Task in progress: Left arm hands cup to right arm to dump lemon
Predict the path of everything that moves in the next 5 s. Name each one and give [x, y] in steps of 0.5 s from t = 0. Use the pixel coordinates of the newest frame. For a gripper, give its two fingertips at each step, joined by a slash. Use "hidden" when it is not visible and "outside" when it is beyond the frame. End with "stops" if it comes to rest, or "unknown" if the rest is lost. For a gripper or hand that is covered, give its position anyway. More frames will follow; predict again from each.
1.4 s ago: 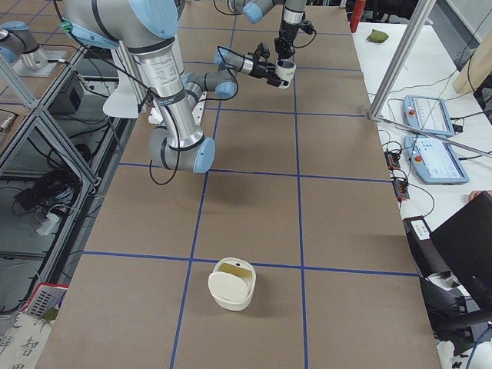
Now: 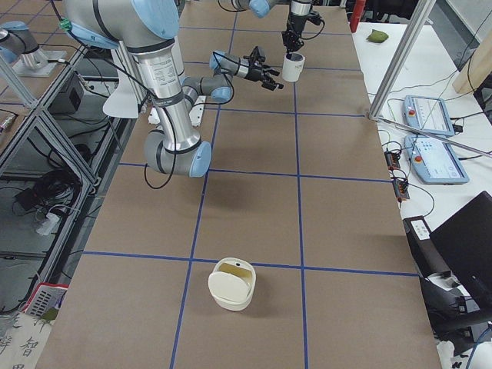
white mug: [293, 68] [294, 53] [294, 39] [289, 35] [283, 35] [280, 36] [277, 36] [276, 37] [274, 41] stops
robot's left gripper: [287, 62]/[288, 62] [299, 45]/[299, 46] [293, 32]/[294, 32] [287, 31]/[287, 31] [280, 30]/[280, 31] [276, 32]/[276, 32] [275, 33]/[275, 33] [275, 33]/[275, 33] [275, 31]/[275, 34] [275, 23]/[274, 30] [275, 8]/[274, 15]
robot's right gripper: [279, 76]/[283, 88] [278, 76]/[282, 88] [283, 86]/[287, 98] [295, 105]/[300, 117] [297, 128]/[305, 141] [293, 153]/[303, 168] [285, 168]/[296, 185] [276, 176]/[285, 195] [274, 176]/[283, 196] [276, 179]/[283, 200] [267, 195]/[274, 218]

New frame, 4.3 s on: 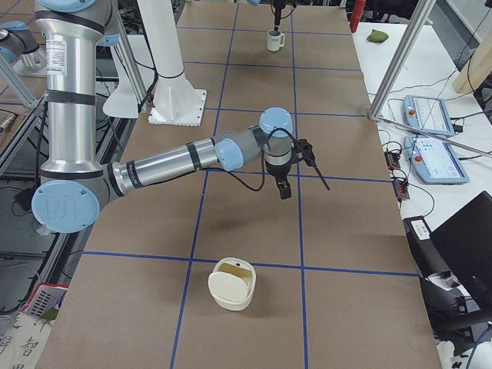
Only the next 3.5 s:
robot's left gripper: [275, 28]/[275, 34] [274, 16]/[273, 23] [277, 0]/[276, 7] outside/[275, 2] outside/[273, 1] stops
robot's right gripper: [275, 176]/[284, 197] [272, 187]/[279, 209] [265, 200]/[270, 224] [258, 202]/[261, 227] [256, 206]/[258, 231] [254, 211]/[255, 236] [253, 211]/[254, 237] [250, 213]/[251, 238]

